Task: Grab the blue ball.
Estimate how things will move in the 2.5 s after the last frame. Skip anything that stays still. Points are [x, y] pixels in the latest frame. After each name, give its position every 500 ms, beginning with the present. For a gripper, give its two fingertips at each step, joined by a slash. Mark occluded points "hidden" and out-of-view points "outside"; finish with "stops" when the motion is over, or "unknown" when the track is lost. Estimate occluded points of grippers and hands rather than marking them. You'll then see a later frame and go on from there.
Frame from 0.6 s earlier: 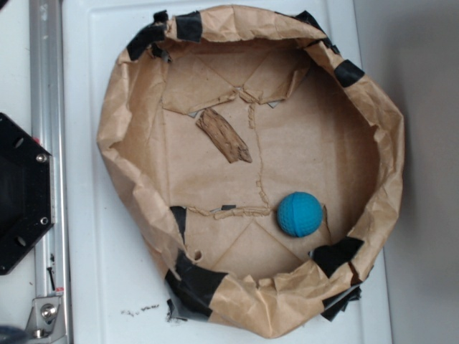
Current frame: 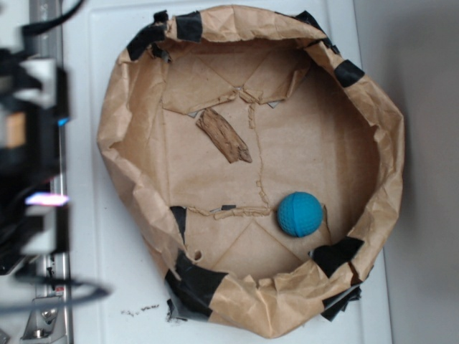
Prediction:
blue ball: [300, 214] [300, 214] [300, 214] hidden [298, 210] [240, 163]
robot's right gripper: [47, 124]/[46, 233] [214, 71]/[204, 152] [283, 157]/[259, 221] [313, 207]/[285, 261] [297, 206]/[283, 244] [209, 157]/[209, 201]

